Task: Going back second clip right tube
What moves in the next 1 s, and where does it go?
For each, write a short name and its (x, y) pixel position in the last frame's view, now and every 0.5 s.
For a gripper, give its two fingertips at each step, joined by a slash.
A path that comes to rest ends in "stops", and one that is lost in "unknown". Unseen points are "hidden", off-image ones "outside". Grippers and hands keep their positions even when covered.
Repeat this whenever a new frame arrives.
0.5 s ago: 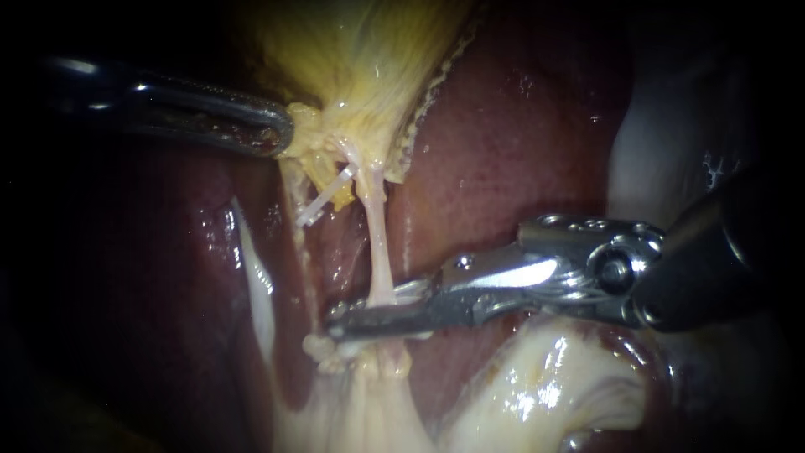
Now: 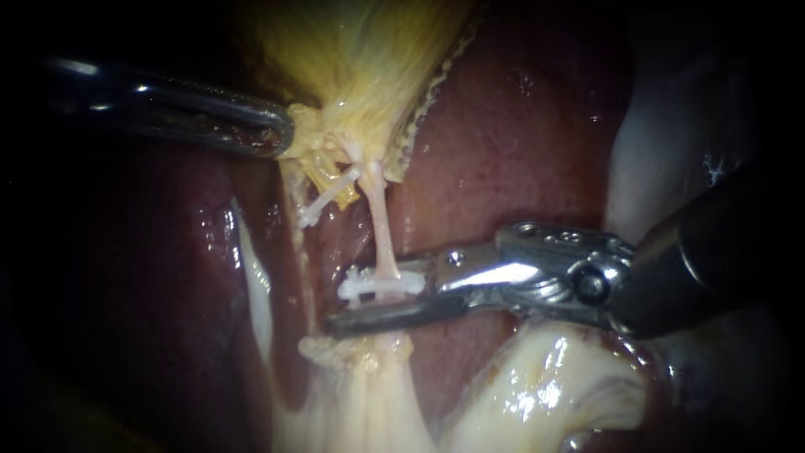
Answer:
right gripper: (347, 273)/(327, 326) (424, 249)/(426, 326) (474, 224)/(477, 309)

